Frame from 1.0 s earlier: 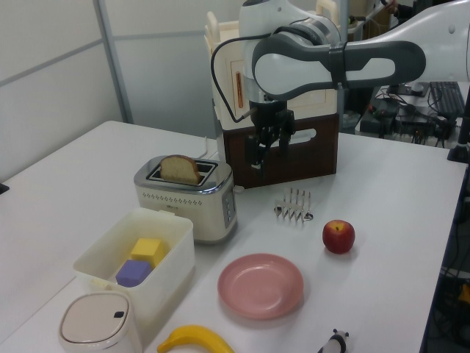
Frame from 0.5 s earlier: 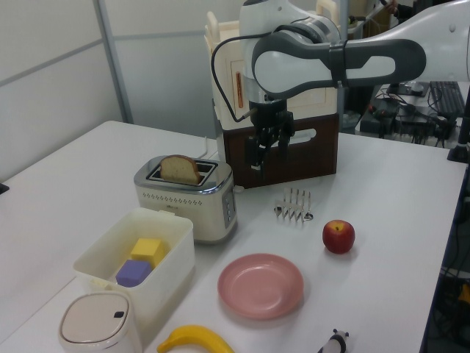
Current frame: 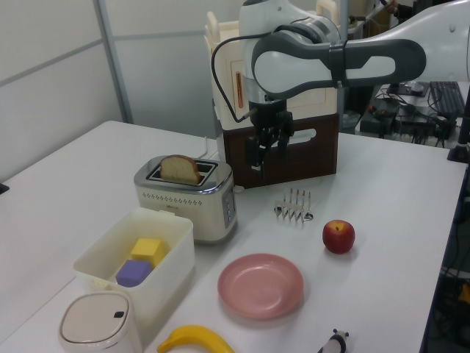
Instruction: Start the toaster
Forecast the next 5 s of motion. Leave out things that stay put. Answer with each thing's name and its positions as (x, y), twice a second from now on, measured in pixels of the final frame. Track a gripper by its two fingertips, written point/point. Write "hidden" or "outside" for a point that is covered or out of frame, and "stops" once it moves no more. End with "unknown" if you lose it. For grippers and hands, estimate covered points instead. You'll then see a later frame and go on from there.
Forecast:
toaster lever: (239, 189) (239, 189) (239, 189) (239, 189) (239, 189) (239, 189) (239, 190) (239, 199) (239, 206) (238, 205) (237, 194)
slice of bread: (180, 174) (180, 174) (180, 174) (180, 174) (180, 174) (180, 174) (180, 175) (180, 181) (180, 186) (180, 186) (178, 179)
gripper: (281, 158)/(260, 177) (281, 159)/(260, 177) (280, 162)/(261, 178) (270, 174)/(270, 175) (260, 169)/(259, 169) (242, 176)/(242, 176) (243, 181)/(242, 181) (239, 196)/(239, 196) (238, 204)/(238, 204) (236, 205)/(236, 205) (234, 185)/(234, 185)

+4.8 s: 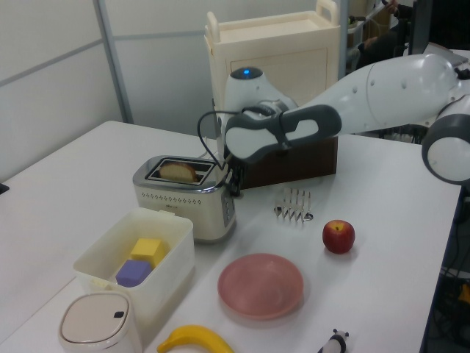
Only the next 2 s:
gripper: (234, 194)/(234, 194) (241, 176)/(241, 176) (268, 149)/(255, 158) (287, 144)/(260, 157) (286, 147)/(260, 160)

